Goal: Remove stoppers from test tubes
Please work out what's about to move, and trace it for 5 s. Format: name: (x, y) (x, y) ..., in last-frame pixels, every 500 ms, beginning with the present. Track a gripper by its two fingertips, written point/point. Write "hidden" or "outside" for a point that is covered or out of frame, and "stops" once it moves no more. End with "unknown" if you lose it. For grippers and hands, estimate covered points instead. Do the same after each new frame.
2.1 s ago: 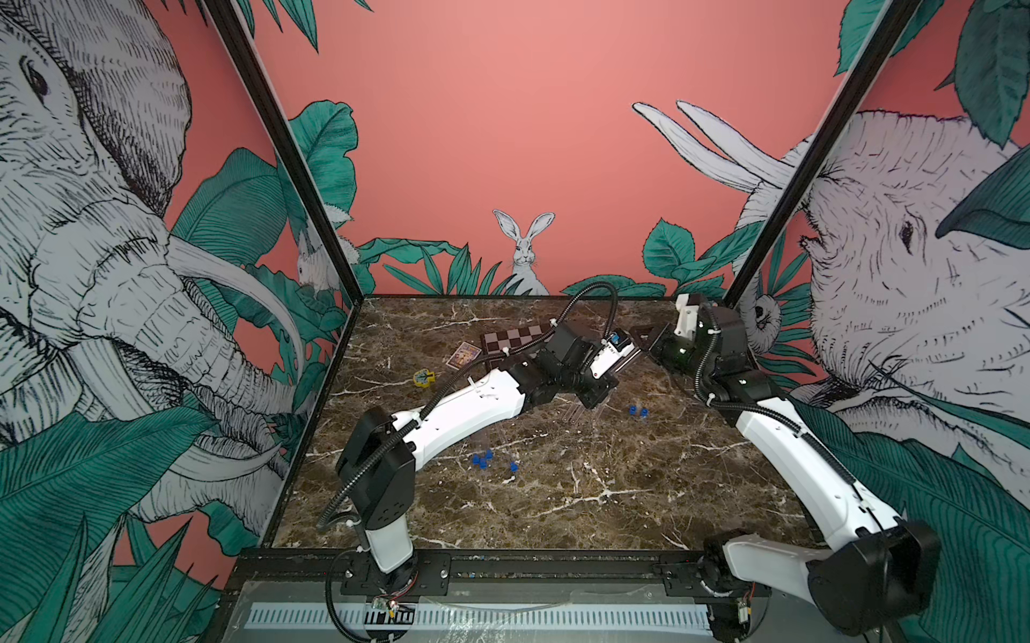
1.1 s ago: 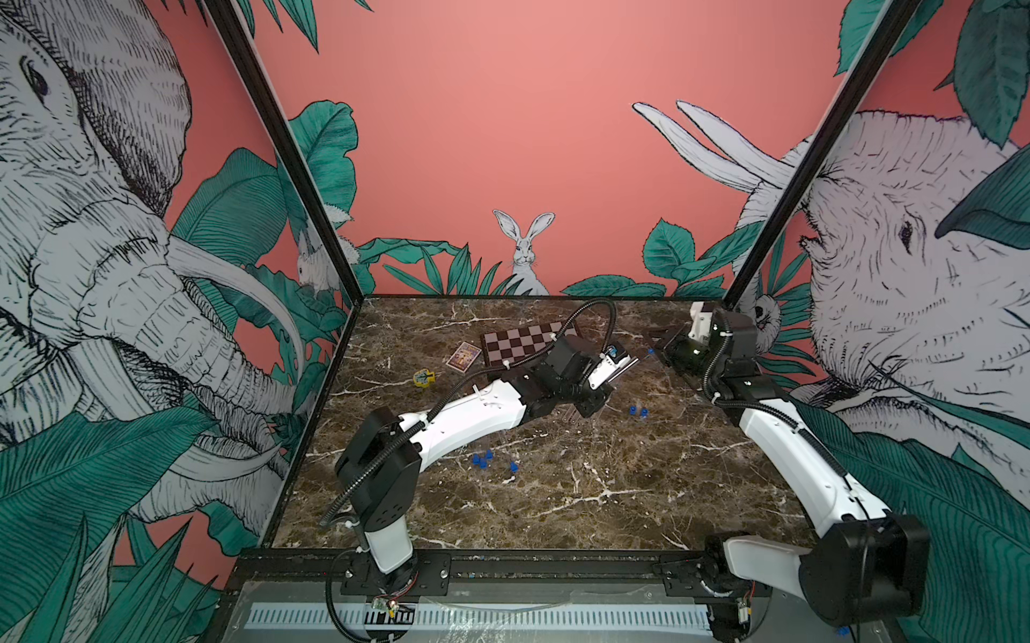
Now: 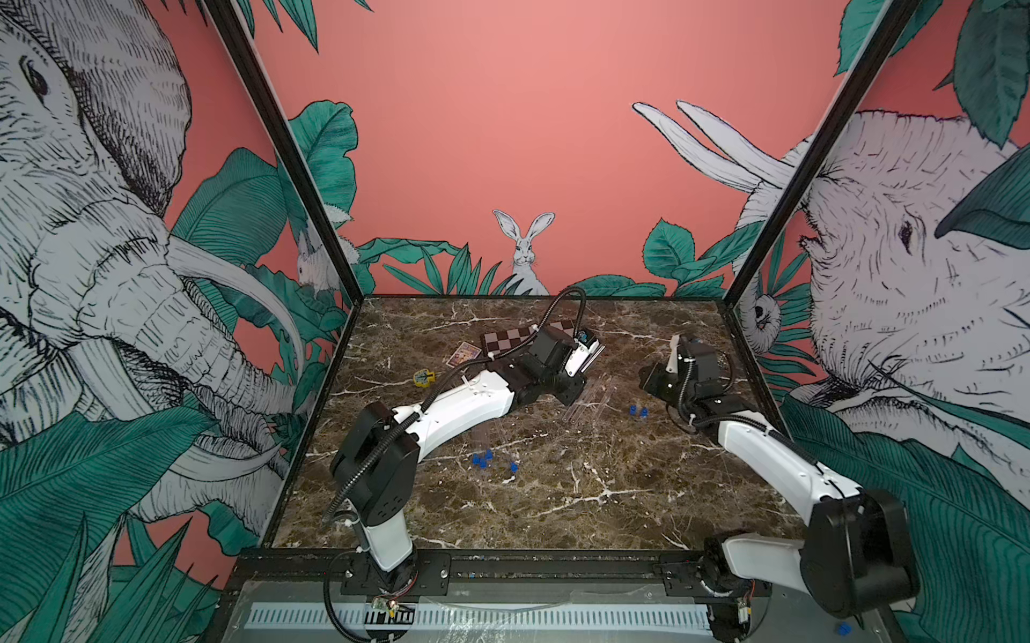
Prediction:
clear test tube: (587, 363) (586, 365) (584, 367) (583, 367) (583, 367) (581, 368) (574, 381) (573, 395) (570, 406) stops
left gripper: (584, 376)/(576, 370) (583, 378)/(575, 371) (581, 379)/(573, 373) (581, 379)/(573, 373) (581, 379)/(573, 373) (579, 381)/(571, 375) (576, 390)/(568, 385) (577, 394)/(569, 391) (575, 402)/(567, 400) stops
right gripper: (641, 378)/(644, 386) (631, 403)/(636, 408) (634, 400)/(641, 405) (634, 402)/(643, 405) (633, 402)/(647, 405) (633, 387)/(645, 394) (658, 364)/(669, 366) (671, 371)/(682, 357) stops

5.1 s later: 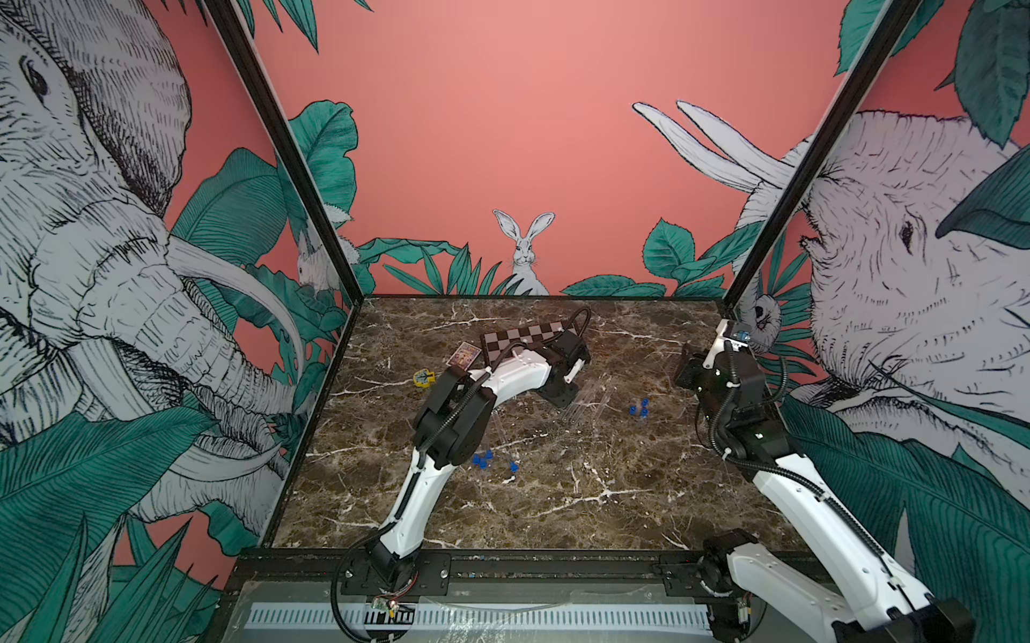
clear test tube: (507, 445) (507, 445) (507, 445) (507, 445) (507, 445) (507, 445) hidden hidden hidden (536, 416) (537, 415)
blue stopper: (513, 468) (513, 468) (513, 468) (513, 468) (513, 468) (513, 468) (514, 468) (527, 457) (544, 443) (556, 429) (558, 426)
left gripper: (575, 405)/(562, 405) (575, 401)/(562, 402) (581, 377)/(570, 372) (543, 395)/(544, 387) (495, 441)/(508, 435) (497, 454)/(512, 448) (500, 455)/(511, 451) (510, 445)/(518, 440) (521, 433)/(529, 427) (524, 417)/(531, 409) (526, 413)/(533, 405)
right gripper: (674, 376)/(687, 355) (670, 376)/(683, 355) (671, 377)/(684, 355) (669, 387)/(679, 364) (664, 398)/(670, 374) stops

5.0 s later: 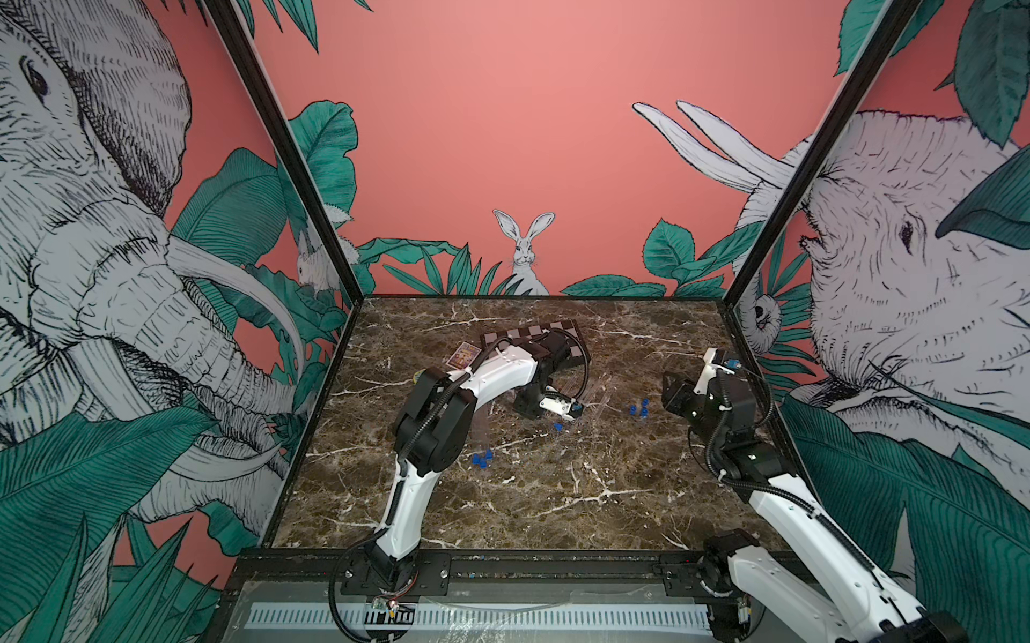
clear test tube: (538, 415) (538, 415) (538, 415) (539, 415) (560, 390) (592, 354) (612, 343) (619, 347) stops
blue stopper: (558, 426) (558, 426) (558, 426) (560, 426) (583, 391) (616, 346) (636, 332) (643, 337) stops
left gripper: (526, 413)/(533, 405) (528, 413)/(534, 407) (528, 413)/(534, 407) (528, 413)/(534, 407) (545, 394)/(546, 386) (576, 367)/(572, 357) (595, 358)/(590, 348) (602, 362)/(597, 352) stops
right gripper: (663, 399)/(668, 375) (664, 399)/(668, 375) (665, 400)/(669, 376) (665, 400)/(669, 376) (655, 398)/(654, 372) (636, 386)/(625, 359) (627, 370)/(619, 345) (630, 363)/(626, 340) stops

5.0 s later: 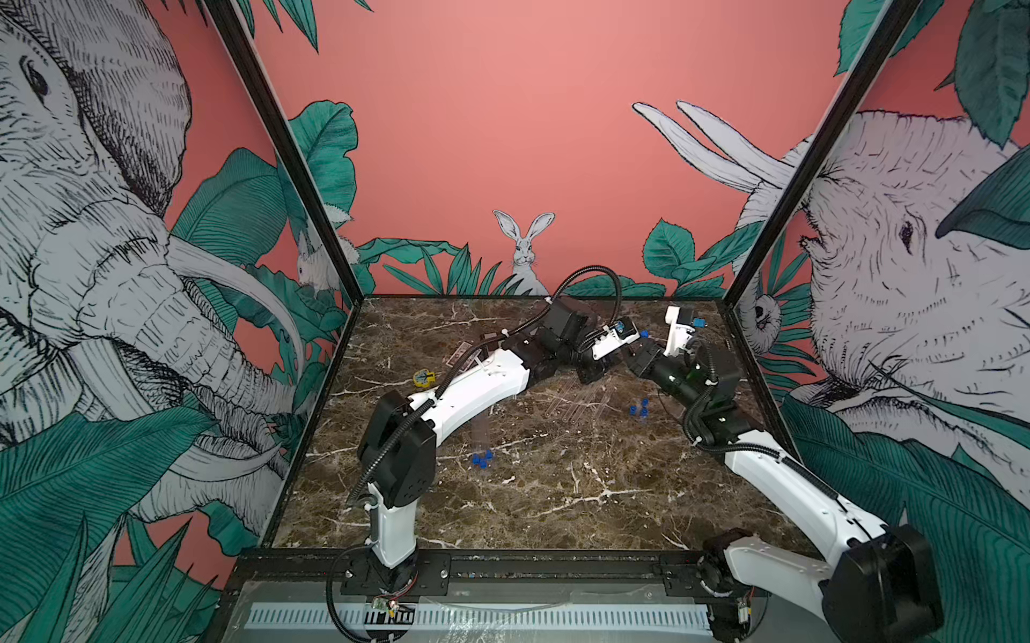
right gripper: (634, 360)/(633, 338) (650, 357)/(647, 334) (647, 342)/(647, 323) (638, 342)/(638, 325) stops

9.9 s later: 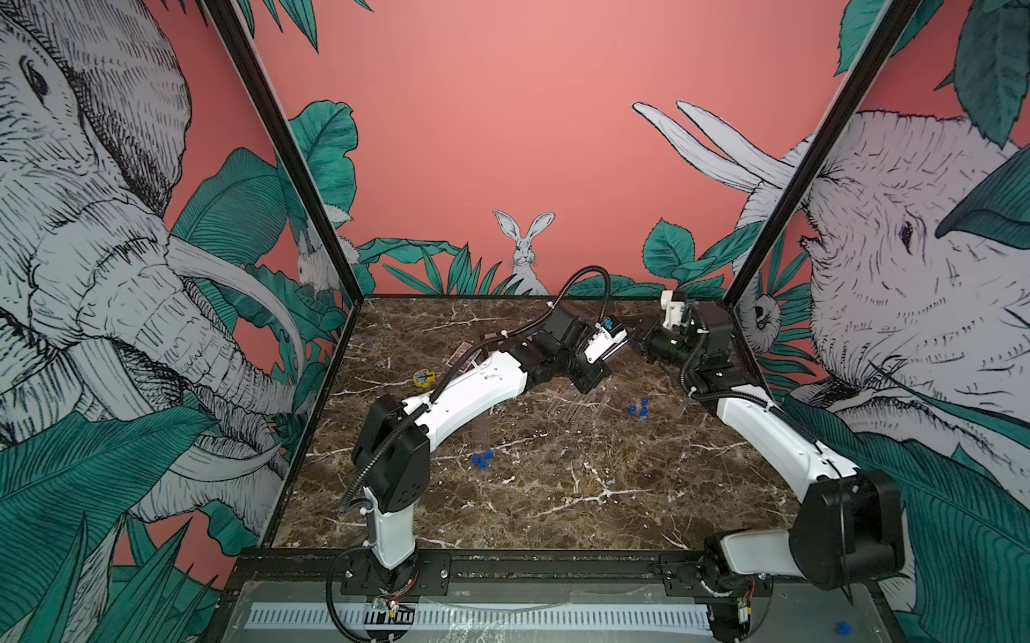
clear test tube: (612, 354) (612, 354) (613, 352) (613, 353) (613, 354) (616, 354) (621, 355) (615, 354) (610, 357) (590, 365) (569, 374)
blue stopper: (633, 341) (633, 341) (634, 340) (634, 340) (634, 341) (637, 341) (644, 341) (636, 341) (663, 330) hidden hidden
left gripper: (600, 368)/(594, 360) (600, 368)/(594, 360) (602, 367)/(595, 359) (602, 368)/(595, 360) (602, 368)/(595, 360) (604, 368)/(598, 360) (608, 370)/(602, 362) (603, 368)/(597, 360) (600, 370)/(594, 362) (584, 377)/(577, 371) (568, 385)/(561, 380)
right gripper: (631, 346)/(631, 334) (631, 346)/(631, 336) (633, 344)/(632, 335) (634, 345)/(633, 336) (634, 346)/(633, 336) (637, 346)/(635, 336) (644, 346)/(642, 336) (636, 346)/(634, 336) (666, 334)/(665, 325) (667, 352)/(665, 343) (667, 370)/(666, 361)

